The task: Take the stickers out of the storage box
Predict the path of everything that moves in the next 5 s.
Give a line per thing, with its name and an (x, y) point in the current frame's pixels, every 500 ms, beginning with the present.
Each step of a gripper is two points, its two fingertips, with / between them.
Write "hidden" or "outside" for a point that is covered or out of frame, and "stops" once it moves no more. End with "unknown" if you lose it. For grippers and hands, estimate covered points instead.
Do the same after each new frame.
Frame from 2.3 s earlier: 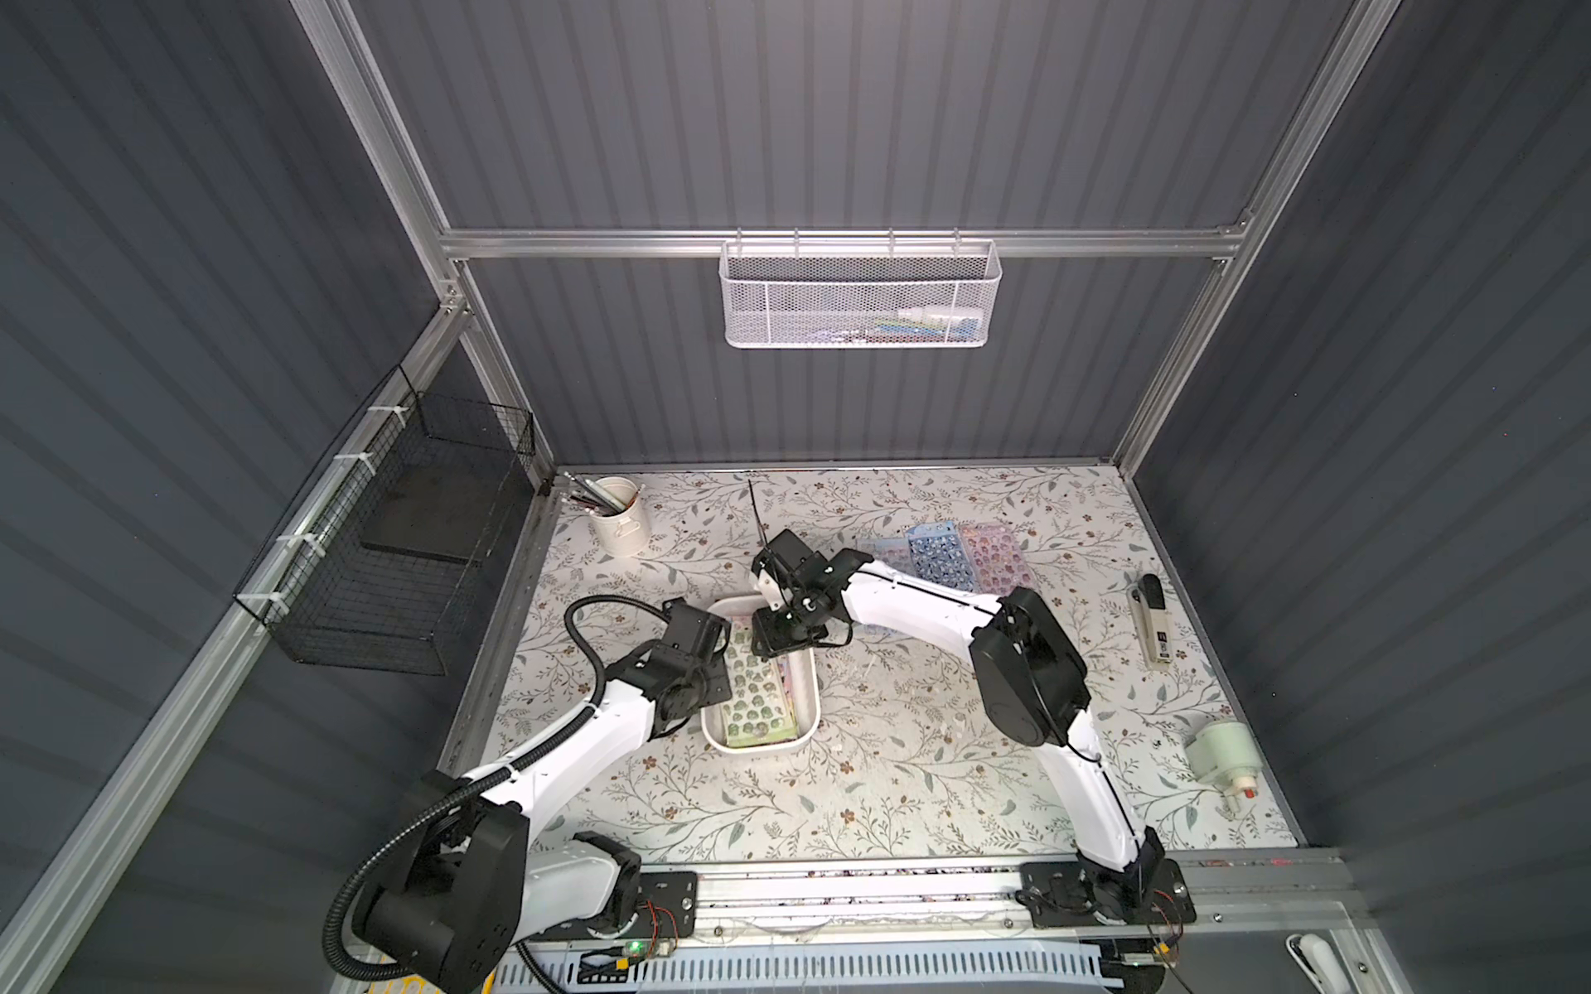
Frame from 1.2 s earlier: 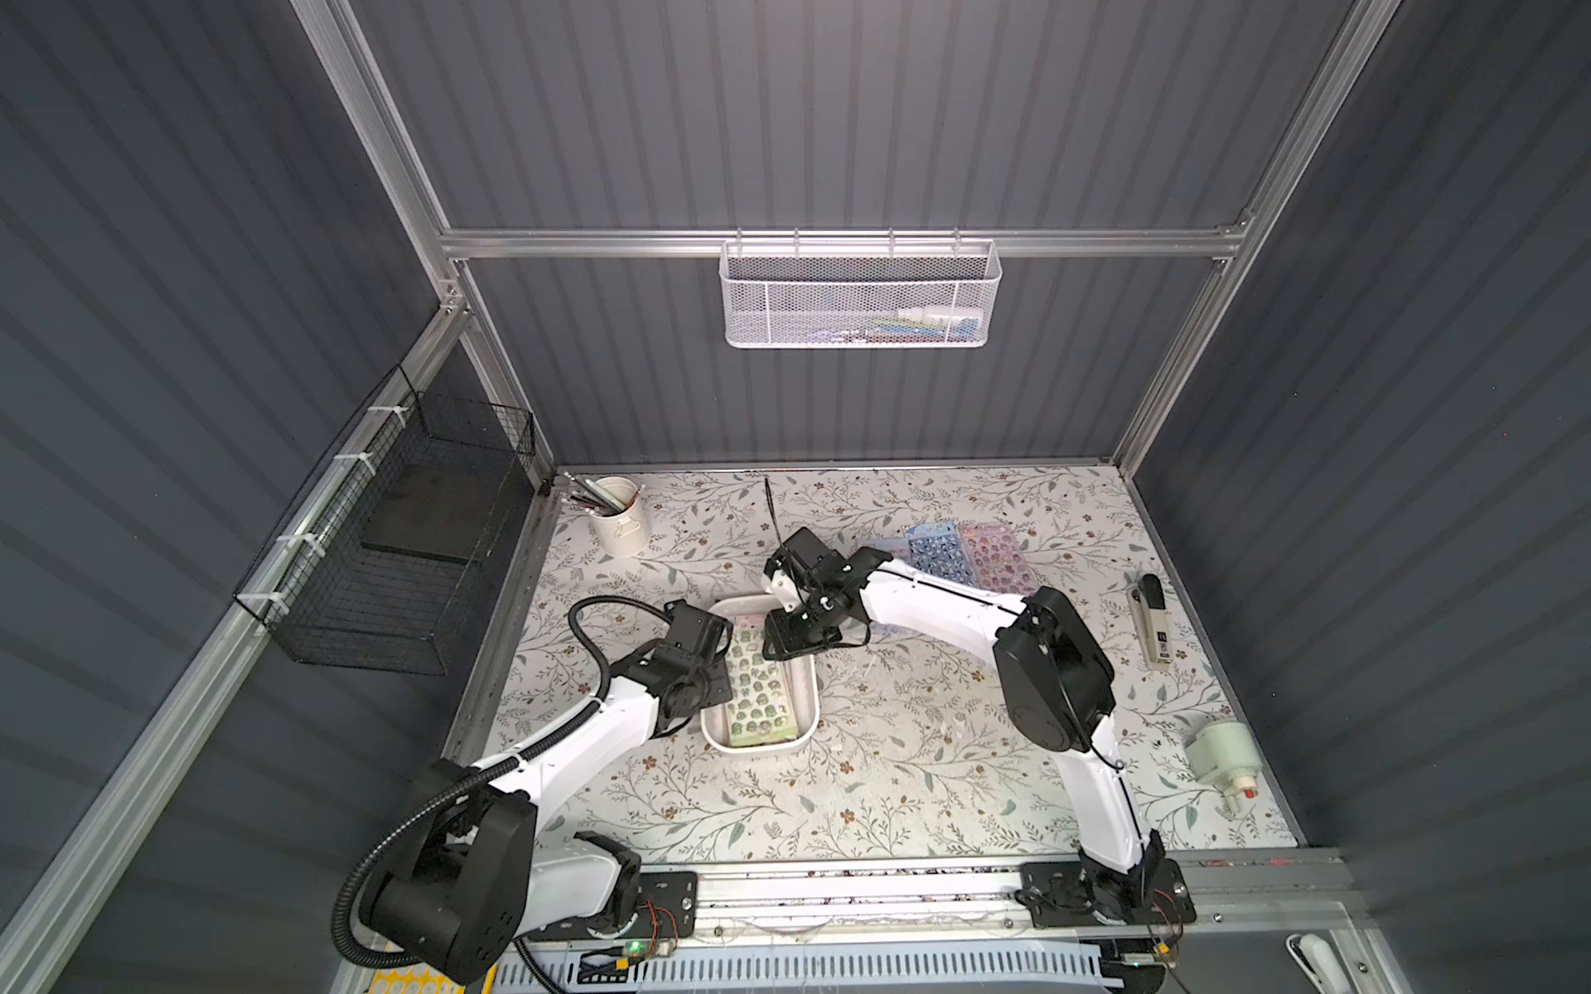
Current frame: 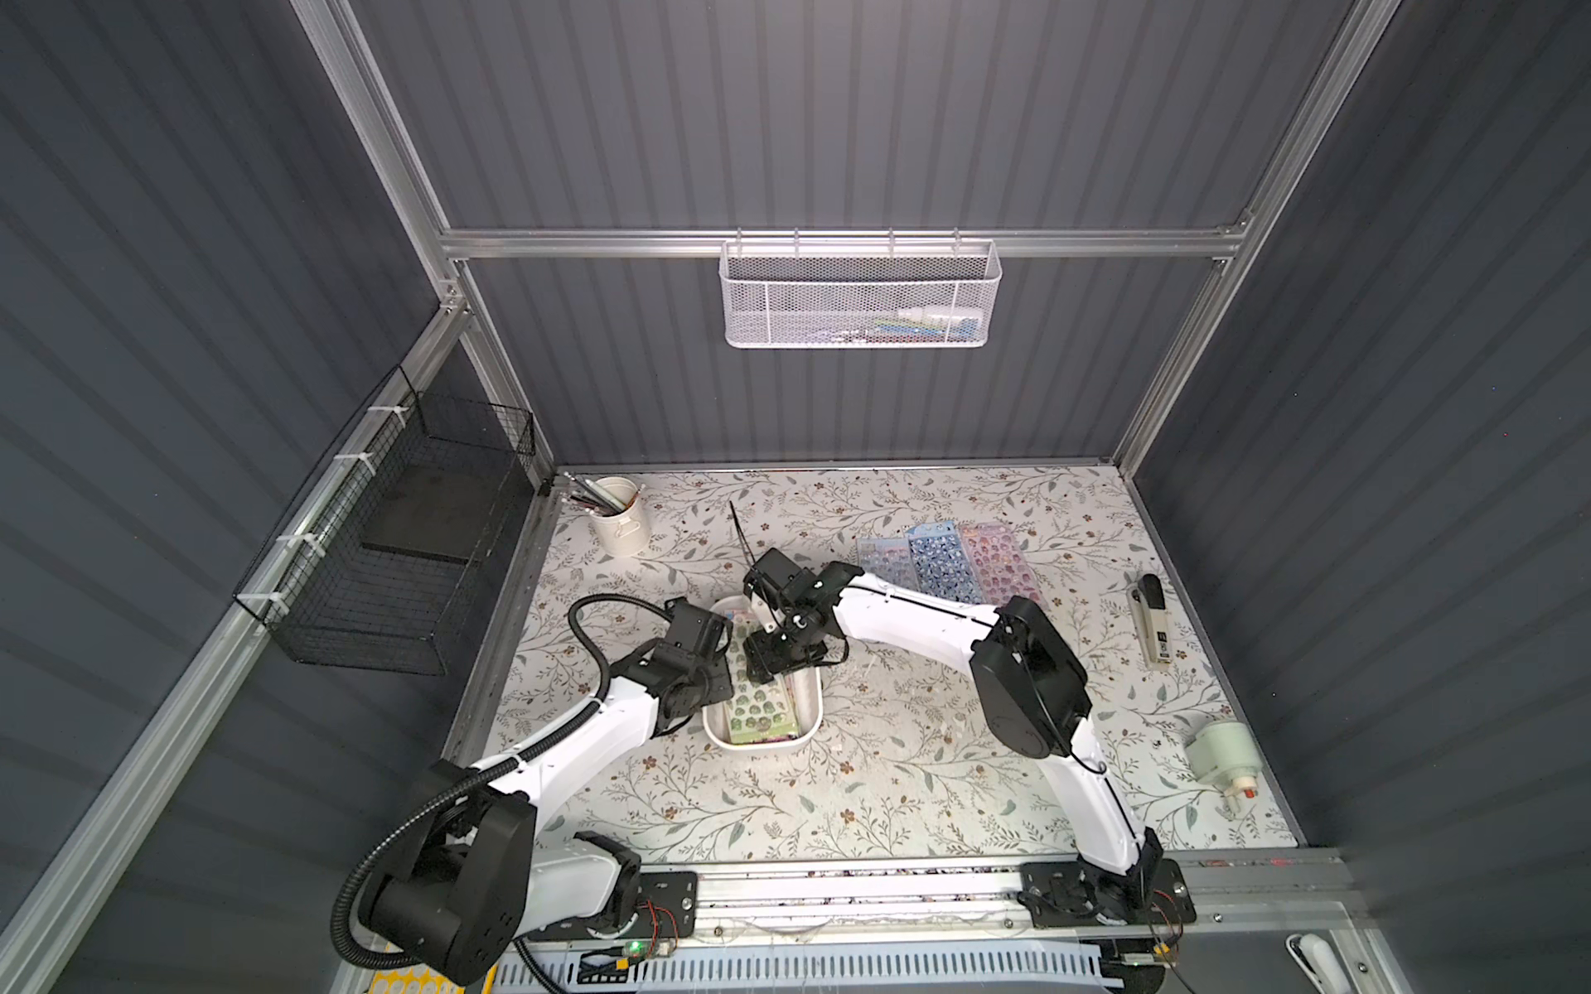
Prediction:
green sticker sheet: (758, 678) (758, 678) (758, 678) (758, 678) (758, 674) (760, 662) (803, 596) (831, 586) (840, 586) (832, 589) (829, 593)
robot's right gripper: (749, 673)/(779, 661) (745, 669)/(767, 665) (749, 667)/(764, 665) (760, 658)/(770, 657) (762, 661)/(768, 661) (767, 640)/(769, 640) (820, 579)/(822, 579) (863, 556)/(865, 557) (853, 569)/(854, 570) stops

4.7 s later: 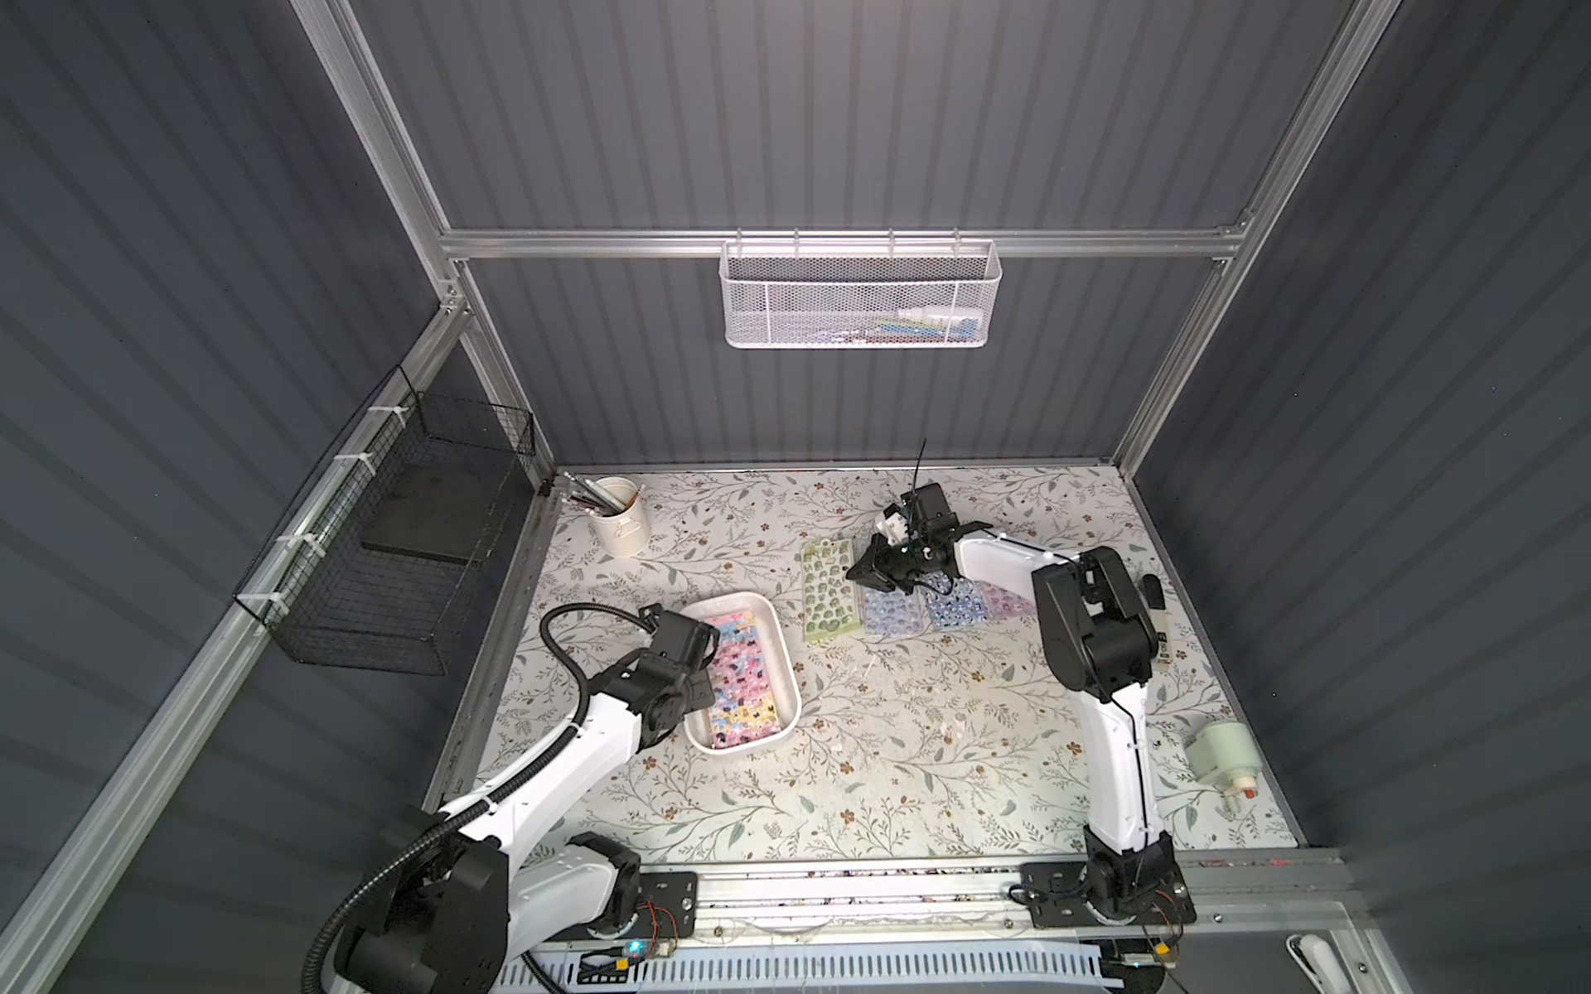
white storage box: (738, 673) (738, 673) (741, 669) (746, 663) (748, 655) (755, 647) (787, 642) (820, 636) (854, 640) (890, 651) (898, 653)
pink multicoloured sticker sheet: (738, 678) (738, 678) (741, 674) (746, 668) (748, 660) (755, 652) (786, 647) (818, 641) (853, 646) (890, 659) (901, 659)
robot's left gripper: (678, 685)/(681, 684) (677, 686)/(683, 684) (681, 689)/(685, 687) (689, 678)/(691, 677) (692, 664)/(694, 663) (696, 659)/(698, 658) (700, 653)/(712, 649) (722, 618)/(742, 614) (820, 619)/(836, 620) (855, 642)/(881, 646) (856, 651)/(884, 654)
robot's right gripper: (847, 571)/(850, 574) (849, 574)/(861, 580) (852, 545)/(866, 551) (825, 602)/(847, 602) (790, 626)/(816, 620) (785, 652)/(800, 648) (796, 639)/(798, 639) (837, 626)/(839, 625) (912, 648)/(915, 648) (939, 657)/(943, 657) (937, 656)/(941, 656)

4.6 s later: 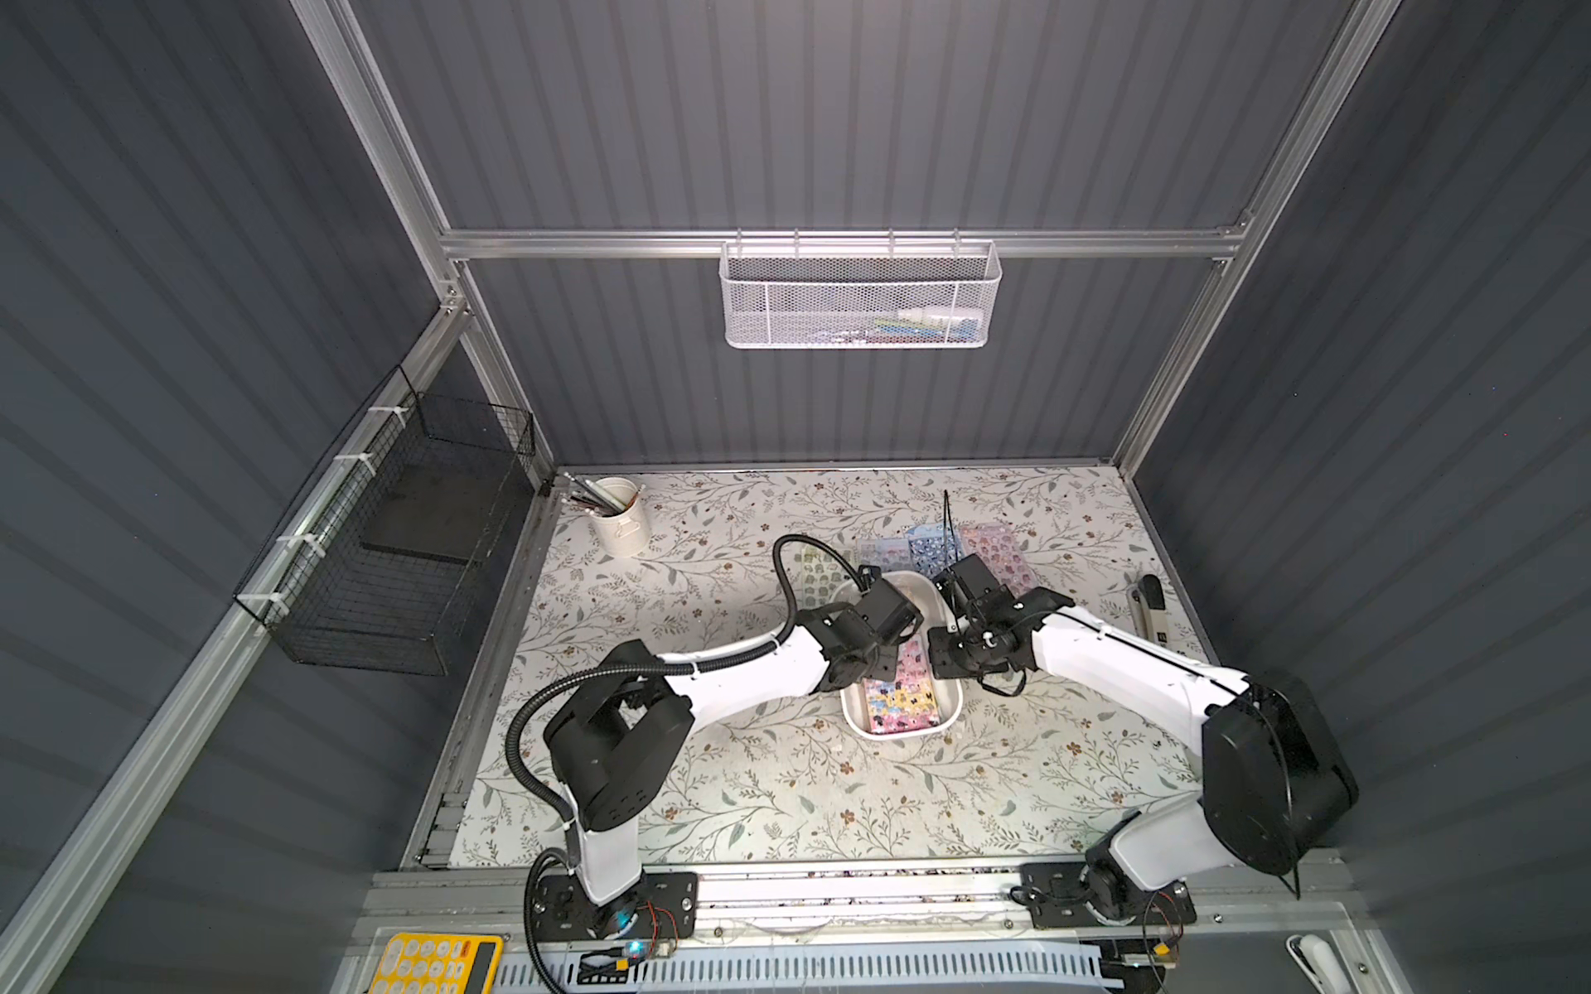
pink multicoloured sticker sheet: (897, 661) (901, 659) (905, 657) (909, 656) (912, 656) (905, 651) (848, 613) (788, 572) (767, 577) stops
robot's left gripper: (856, 644)/(883, 648) (857, 650)/(885, 654) (872, 648)/(892, 650) (884, 638)/(900, 639) (888, 639)/(902, 641) (886, 630)/(886, 631) (868, 612)/(868, 612) (774, 553)/(774, 553) (758, 555)/(758, 555) (755, 560)/(755, 560) (754, 568)/(754, 568)

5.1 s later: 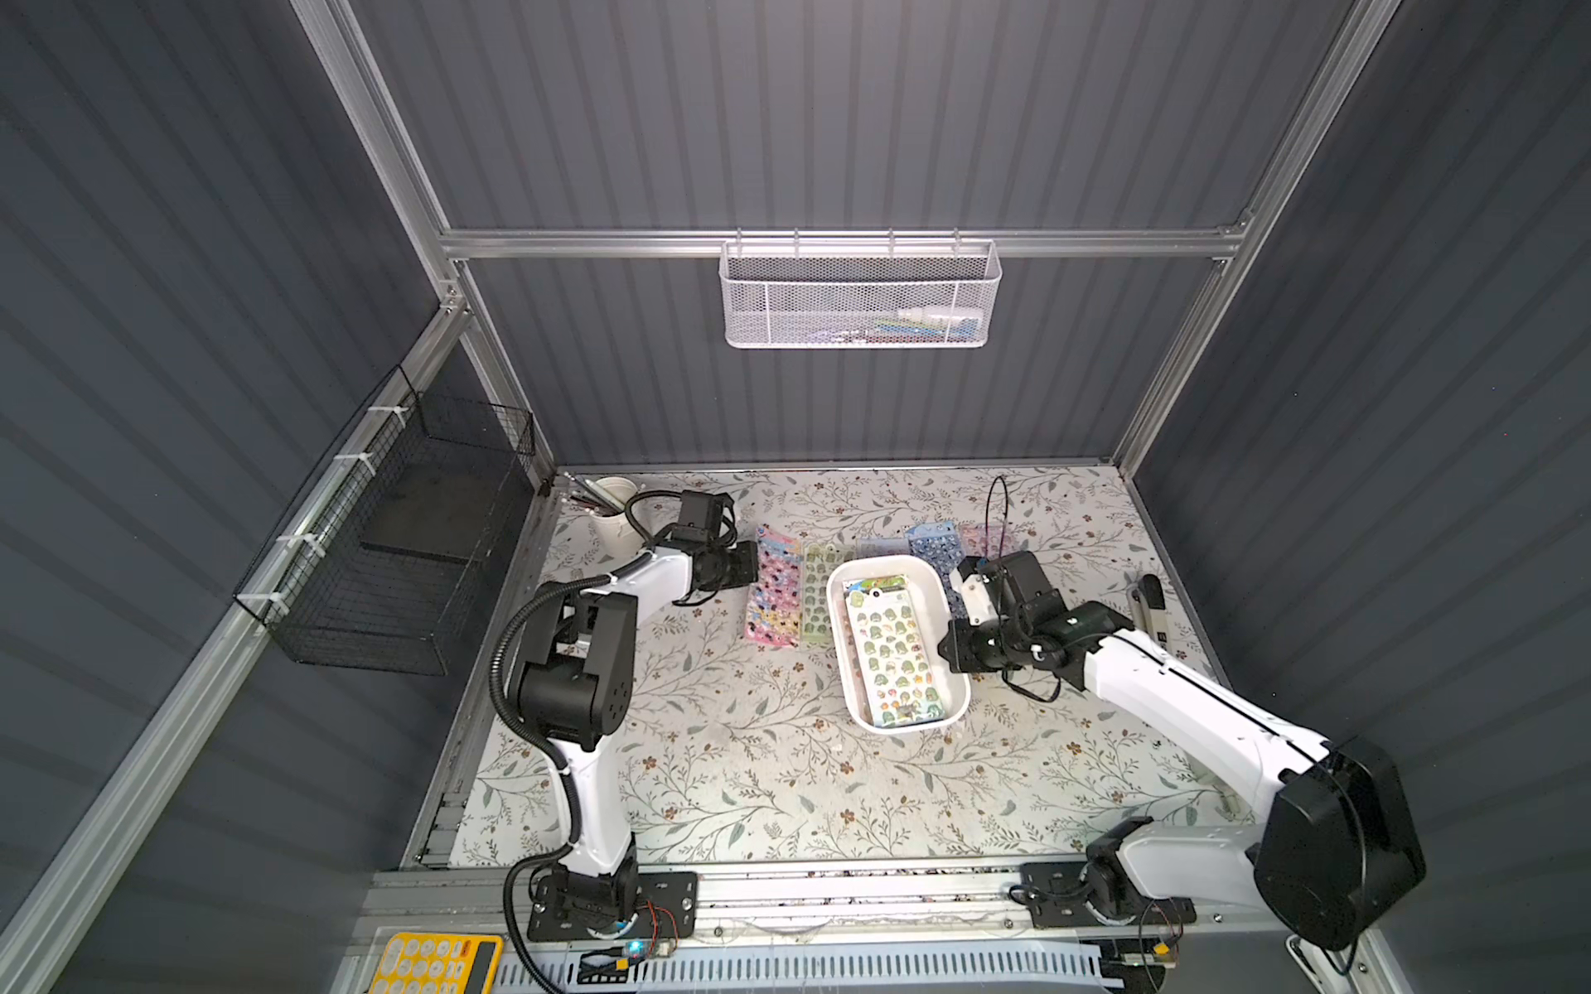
white storage box: (897, 644) (900, 646) (909, 611) (927, 621) (935, 650) (937, 659) stops
cream dotted sticker sheet: (895, 651) (897, 654) (906, 619) (925, 628) (933, 657) (934, 667) stops
robot's left gripper: (753, 568)/(754, 568) (736, 564)/(755, 561) (718, 496)/(741, 493) (816, 552)/(837, 555) (893, 622)/(912, 629) (894, 649)/(917, 656) (887, 659)/(915, 669) (890, 653)/(923, 664) stops
robot's right gripper: (938, 645)/(943, 645) (942, 645)/(948, 645) (948, 598)/(955, 598) (971, 620)/(976, 620) (982, 657)/(985, 658) (981, 663)/(983, 664) stops

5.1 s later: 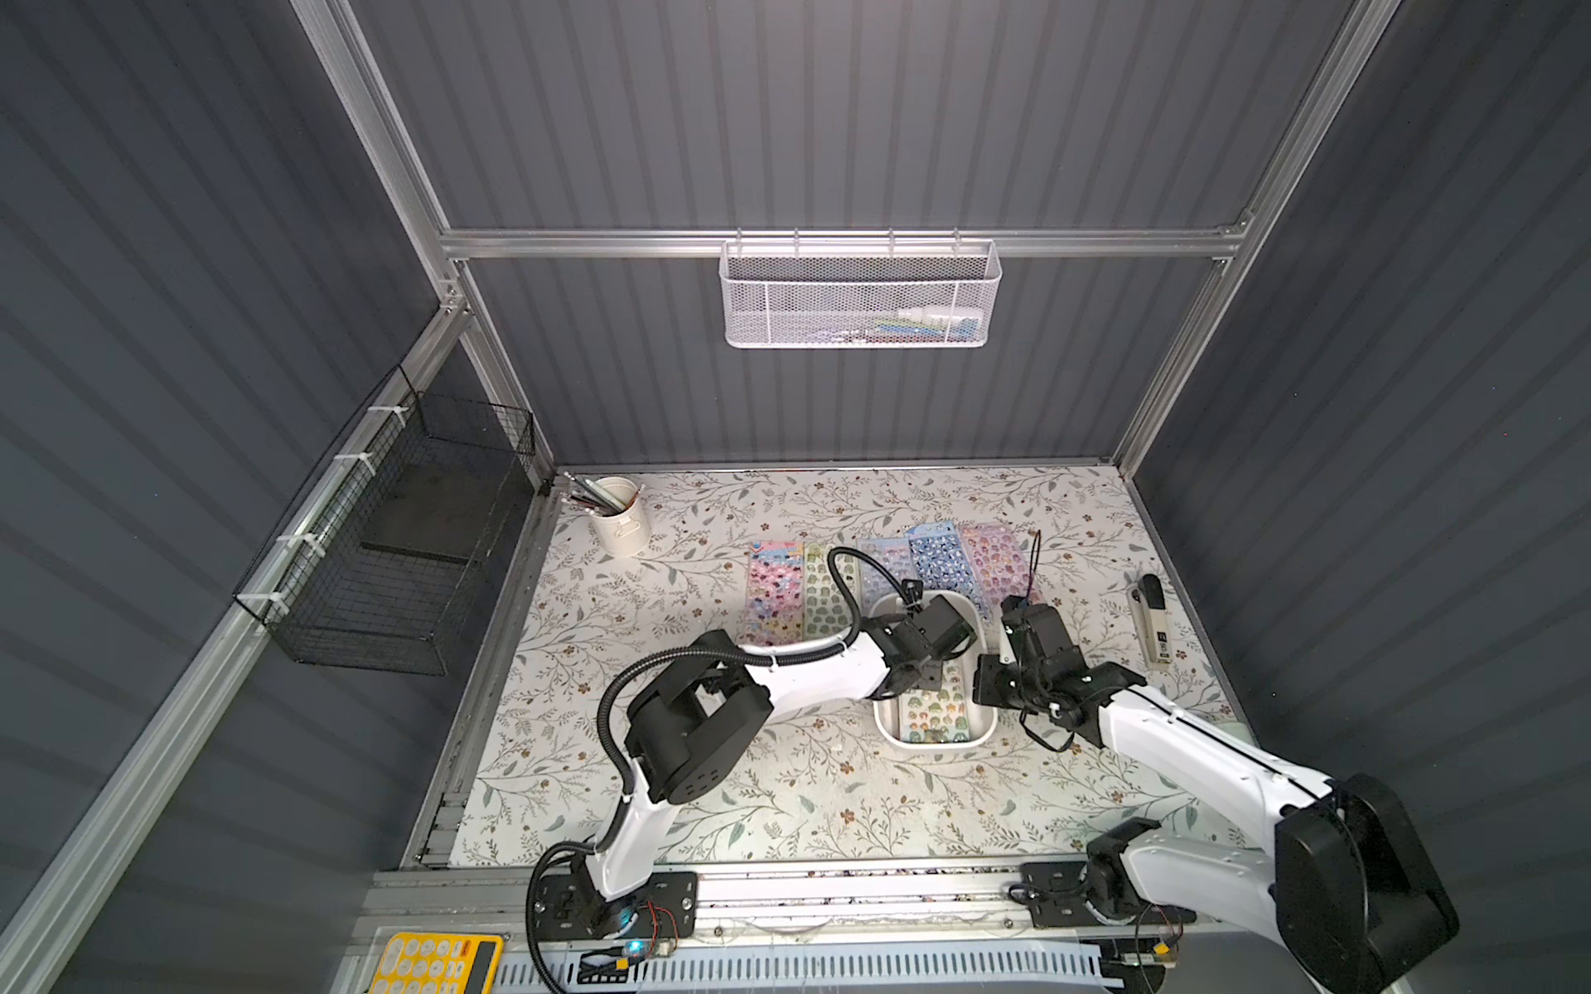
cream dotted sticker sheet: (935, 676) (934, 675) (933, 674) (934, 673) (938, 673) (944, 672) (951, 670) (952, 667) (944, 644) (853, 577) (762, 578)
robot's left gripper: (895, 658)/(924, 661) (901, 651)/(922, 653) (890, 654)/(923, 658) (897, 658)/(927, 661) (907, 661)/(930, 663) (920, 658)/(938, 660) (937, 651)/(949, 652) (943, 653)/(945, 654) (944, 627)/(944, 627) (861, 558)/(861, 558) (746, 557)/(746, 557)
robot's right gripper: (976, 671)/(979, 671) (975, 669)/(977, 669) (974, 669)/(977, 669) (974, 669)/(977, 669) (974, 670)/(977, 671) (976, 670)/(978, 671) (976, 671)/(978, 671) (975, 671)/(978, 672) (978, 668)/(981, 668) (982, 648)/(985, 649) (963, 639)/(966, 639)

